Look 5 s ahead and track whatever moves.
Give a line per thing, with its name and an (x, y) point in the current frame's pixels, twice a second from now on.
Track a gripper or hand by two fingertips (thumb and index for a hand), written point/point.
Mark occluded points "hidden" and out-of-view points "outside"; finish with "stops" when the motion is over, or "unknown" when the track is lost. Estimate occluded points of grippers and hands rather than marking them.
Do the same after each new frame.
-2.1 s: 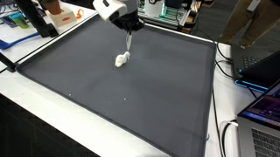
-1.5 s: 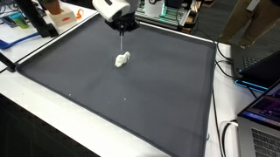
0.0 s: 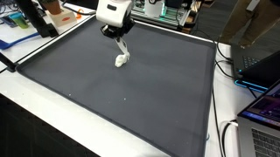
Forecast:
small white dough piece: (127, 55) (130, 57) stops
white plastic dough cutter: (122, 46) (125, 50) (127, 53) (129, 54) (130, 48) (130, 43) (132, 37) (136, 30) (139, 23) (151, 17) (213, 9)
human hand: outside outside outside outside outside outside outside outside (195, 12)/(193, 15) (153, 15)/(151, 18) (218, 12)/(217, 14)
gripper: (117, 40)/(118, 40) (120, 45)/(121, 44) (124, 50)/(125, 50) (124, 47)/(124, 47) (118, 42)/(119, 42) (119, 37)/(120, 37) (131, 32)/(132, 31) (133, 29)/(133, 29) (132, 15)/(133, 15) (133, 16)/(133, 15) (125, 16)/(137, 11)

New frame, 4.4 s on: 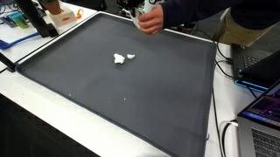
white plastic dough cutter: (138, 19) (200, 11) hidden hidden hidden hidden hidden hidden hidden hidden hidden
human hand: (140, 16)/(138, 19) (205, 13)/(204, 15) outside outside outside outside outside outside outside outside outside
gripper: (133, 15)/(134, 15) (128, 16)/(137, 11) (114, 12)/(135, 9) (114, 11)/(134, 15) (113, 10)/(134, 15) (120, 13)/(140, 16) (119, 14)/(137, 17) (117, 14)/(136, 18) (117, 25)/(135, 29) (126, 38)/(143, 42) (124, 39)/(141, 42)

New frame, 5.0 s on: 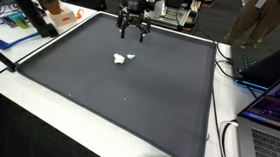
gripper: (124, 39)/(141, 42) (122, 40)/(140, 43) (121, 42)/(139, 46) (120, 45)/(137, 49) (119, 46)/(137, 50) (119, 51)/(137, 55) (118, 52)/(135, 57) (119, 46)/(136, 50) (123, 42)/(140, 46) (121, 41)/(139, 45) (120, 41)/(138, 45)

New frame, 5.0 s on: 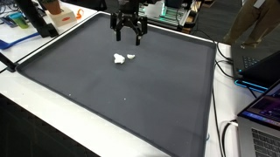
gripper: (120, 41)/(138, 45) (113, 39)/(131, 44) (113, 36)/(130, 41) (113, 35)/(130, 40) (111, 33)/(127, 39) (111, 38)/(127, 45) (111, 38)/(126, 46) (108, 39)/(124, 47) (103, 46)/(118, 55) (102, 47)/(117, 57) (104, 48)/(118, 58)

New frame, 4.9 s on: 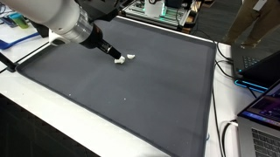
white plastic dough cutter: hidden hidden hidden hidden hidden hidden hidden hidden hidden (261, 20) (255, 16)
human hand: outside outside outside outside outside outside outside outside outside (262, 23)/(265, 26) (257, 19)/(259, 23)
gripper: (104, 47)/(118, 57) (105, 52)/(119, 61) (106, 53)/(120, 63) (106, 54)/(120, 63) (107, 54)/(120, 63) (104, 51)/(118, 61) (99, 38)/(115, 48) (104, 29)/(120, 38) (106, 27)/(122, 35) (104, 30)/(120, 39) (108, 27)/(123, 34)

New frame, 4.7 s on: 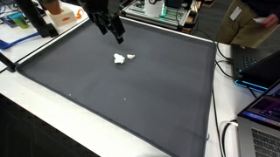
white plastic dough cutter: (261, 20) (252, 14) (243, 7) (224, 0) (190, 4) (154, 7) (135, 7) (135, 7) (137, 6) (136, 6) (135, 9)
human hand: (262, 23)/(265, 26) (255, 17)/(256, 21) (247, 11)/(246, 17) (225, 2)/(219, 3) (191, 8)/(184, 12) (158, 15)/(150, 21) (137, 17)/(129, 20) (136, 17)/(128, 19) (170, 21)/(164, 23) (247, 33)/(249, 36) outside
gripper: (105, 34)/(120, 42) (109, 25)/(124, 31) (109, 24)/(124, 31) (119, 14)/(133, 18) (123, 7)/(138, 9) (127, 3)/(144, 3) outside (134, 1)/(141, 1) (137, 1)/(138, 2) (137, 1)/(137, 1) (136, 5)/(137, 5)

